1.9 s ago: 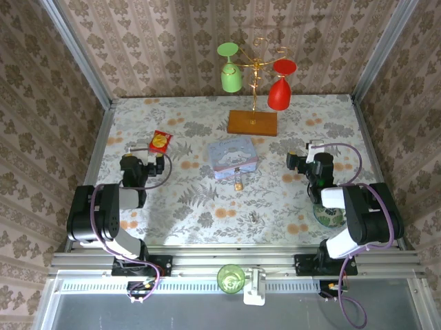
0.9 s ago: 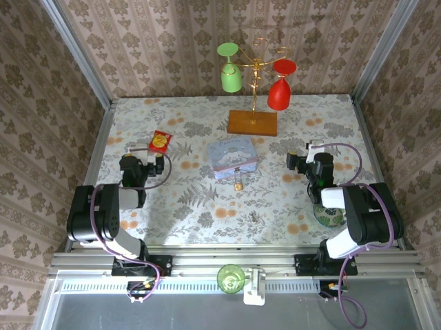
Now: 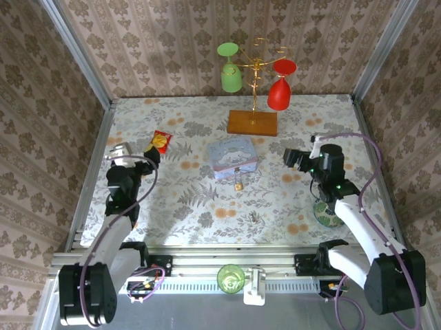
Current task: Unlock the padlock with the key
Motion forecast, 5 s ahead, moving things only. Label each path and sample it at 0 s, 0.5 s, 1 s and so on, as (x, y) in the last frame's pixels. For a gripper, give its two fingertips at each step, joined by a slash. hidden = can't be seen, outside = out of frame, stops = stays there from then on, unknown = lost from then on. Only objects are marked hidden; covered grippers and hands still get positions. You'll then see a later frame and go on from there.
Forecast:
small metal key: (254, 217) (254, 217) (254, 217) (254, 217) (254, 217) (249, 208) (244, 199) (240, 197) (239, 196) (241, 193) (242, 191)
robot's left gripper: (128, 152)/(151, 146) (193, 184)/(213, 187) (206, 192)/(226, 195) (207, 193)/(226, 195) (213, 196)/(230, 198) (240, 187)/(248, 188) (237, 184)/(243, 185) (237, 188)/(242, 188) (239, 189)/(241, 189) (240, 186)/(240, 186) (243, 184)/(243, 184)
robot's right gripper: (288, 149)/(312, 151) (257, 207)/(276, 202) (253, 223)/(263, 219) (251, 222)/(257, 220) (257, 216)/(257, 216) (251, 203)/(252, 203) (247, 201)/(247, 201) (243, 198)/(243, 198) (241, 197)/(242, 196) (239, 197)/(248, 193) (243, 188)/(247, 183)

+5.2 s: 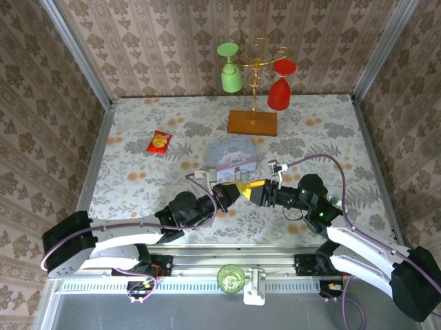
small metal key: (242, 190) (242, 190) (241, 189) (241, 189) (242, 190) (245, 190) (253, 191) (261, 192) (266, 193) stops
robot's left gripper: (242, 183)/(242, 183) (241, 181)/(241, 182) (241, 180)/(242, 180) (242, 179)/(242, 179) (241, 179)/(242, 180) (230, 179)/(240, 182) (213, 184)/(233, 184) (226, 185)/(245, 185) (233, 182)/(250, 183) (237, 179)/(248, 180) (240, 178)/(246, 178)
robot's right gripper: (243, 190)/(246, 186) (243, 190)/(244, 189) (243, 188)/(243, 188) (243, 188)/(244, 188) (243, 188)/(243, 188) (245, 192)/(246, 192) (261, 193)/(261, 193) (267, 191)/(267, 191) (270, 195)/(270, 195) stops

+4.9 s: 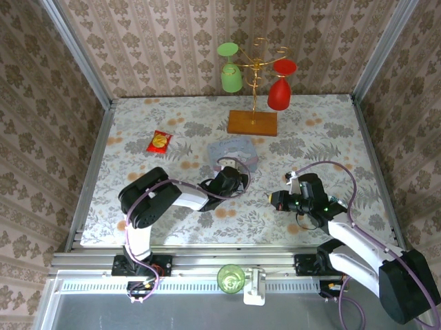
light blue tin box: (233, 157) (234, 156) (235, 155) (234, 155) (231, 155) (224, 154) stops
small metal key: (267, 196) (266, 196) (263, 195) (260, 194) (262, 193) (264, 195) (265, 197) (266, 198) (266, 199) (263, 197) (258, 193)
robot's left gripper: (239, 178)/(246, 178) (243, 180)/(246, 180) (243, 180)/(246, 180) (240, 179)/(247, 178) (237, 173)/(247, 173) (211, 175)/(222, 174) (218, 173)/(229, 172) (221, 175)/(230, 175) (224, 176)/(230, 175) (226, 176)/(228, 176) (221, 178)/(227, 177)
robot's right gripper: (270, 197)/(270, 197) (270, 197)/(270, 197) (266, 196)/(267, 197) (263, 196)/(263, 196) (265, 196)/(265, 196) (267, 197)/(267, 197) (268, 198)/(269, 198) (269, 199)/(269, 199) (269, 201)/(269, 201) (265, 198)/(265, 198) (258, 194)/(258, 194)

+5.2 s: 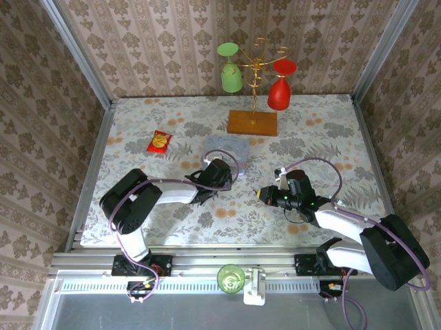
small metal key: (256, 192) (256, 192) (256, 191) (244, 197) (233, 190) (236, 186) (234, 181) stops
robot's right gripper: (258, 193)/(258, 193) (258, 193)/(258, 193) (259, 192)/(259, 193) (247, 199)/(248, 199) (236, 191)/(237, 192) (240, 188)/(240, 188) (237, 183)/(238, 183) (239, 185)/(239, 185) (239, 186)/(239, 186) (237, 184)/(237, 184) (235, 184)/(235, 184)

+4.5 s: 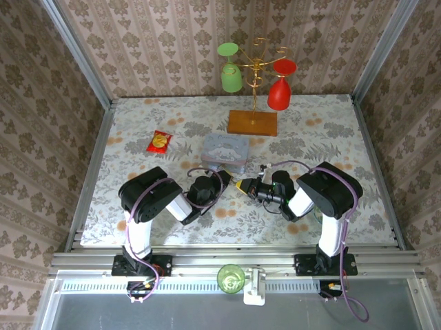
small metal key: (234, 182) (233, 183) (232, 183) (232, 182) (231, 180) (233, 179) (236, 186) (234, 194) (234, 196) (234, 196) hidden
robot's left gripper: (228, 174)/(229, 172) (227, 174)/(228, 172) (227, 174)/(228, 172) (226, 173)/(227, 172) (226, 173)/(227, 172) (225, 170)/(226, 168) (234, 175)/(235, 174) (230, 177)/(232, 176) (226, 178)/(231, 174) (208, 184)/(225, 176) (194, 188)/(213, 181)
robot's right gripper: (237, 184)/(237, 184) (235, 184)/(235, 184) (235, 184)/(236, 184) (235, 181)/(236, 182) (235, 181)/(235, 182) (233, 179)/(233, 179) (238, 179)/(239, 180) (243, 179)/(246, 180) (238, 198)/(249, 197) (236, 203)/(251, 200) (226, 196)/(238, 194)

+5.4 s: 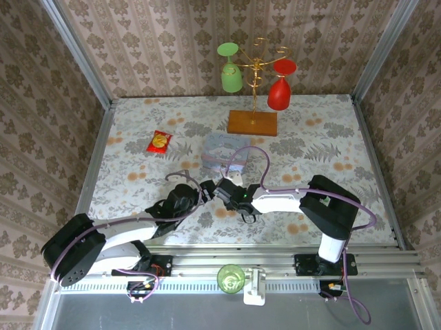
small metal key: hidden hidden hidden (249, 195) (243, 196) (236, 197) (234, 197) (232, 197) (231, 199) (232, 200) (238, 195)
robot's left gripper: (192, 189)/(211, 183) (193, 189)/(212, 183) (198, 192)/(217, 186) (212, 191)/(229, 188) (221, 183)/(234, 178) (229, 186)/(237, 180) (234, 190)/(237, 187) (233, 191)/(236, 188) (235, 192)/(238, 189) (237, 190)/(237, 190) (237, 184)/(237, 184)
robot's right gripper: (230, 197)/(239, 195) (232, 197)/(238, 196) (247, 201)/(248, 201) (252, 198)/(252, 197) (240, 199)/(240, 198) (239, 202)/(240, 202) (236, 201)/(236, 200) (235, 200)/(235, 199) (233, 203)/(234, 202) (234, 204)/(235, 203) (241, 202)/(250, 193)

